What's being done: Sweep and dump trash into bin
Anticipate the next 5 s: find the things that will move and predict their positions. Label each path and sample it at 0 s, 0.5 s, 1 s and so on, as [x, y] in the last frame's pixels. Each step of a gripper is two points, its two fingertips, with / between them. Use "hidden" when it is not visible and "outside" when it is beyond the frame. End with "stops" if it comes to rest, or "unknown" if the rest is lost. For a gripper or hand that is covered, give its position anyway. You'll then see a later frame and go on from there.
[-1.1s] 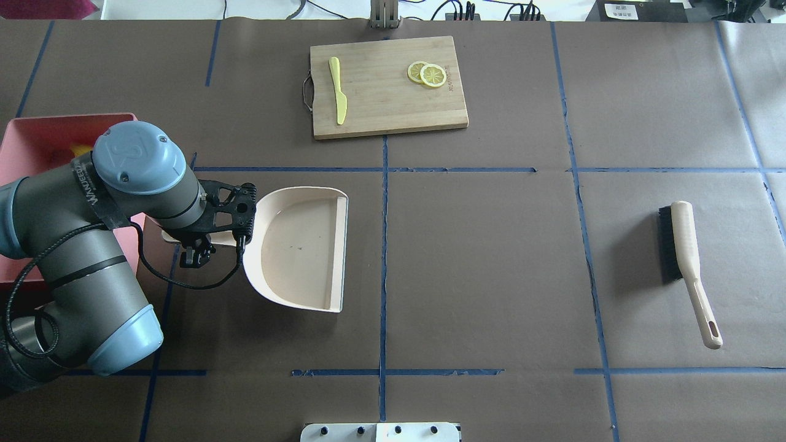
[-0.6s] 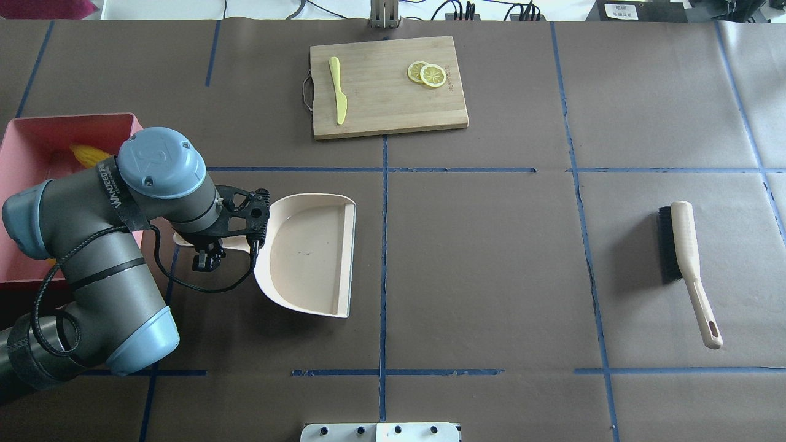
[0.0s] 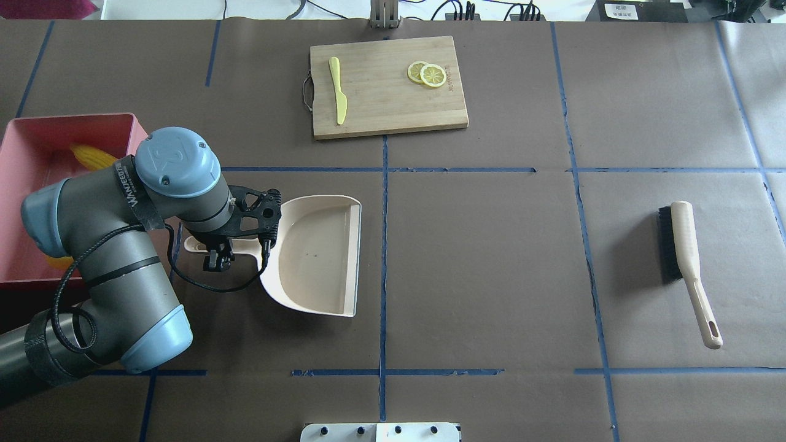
robot's left gripper: [231, 236]/[227, 257] [231, 222]/[223, 268] [207, 198]/[204, 248] [112, 143]/[132, 194] [25, 117]/[66, 153] outside outside outside stops

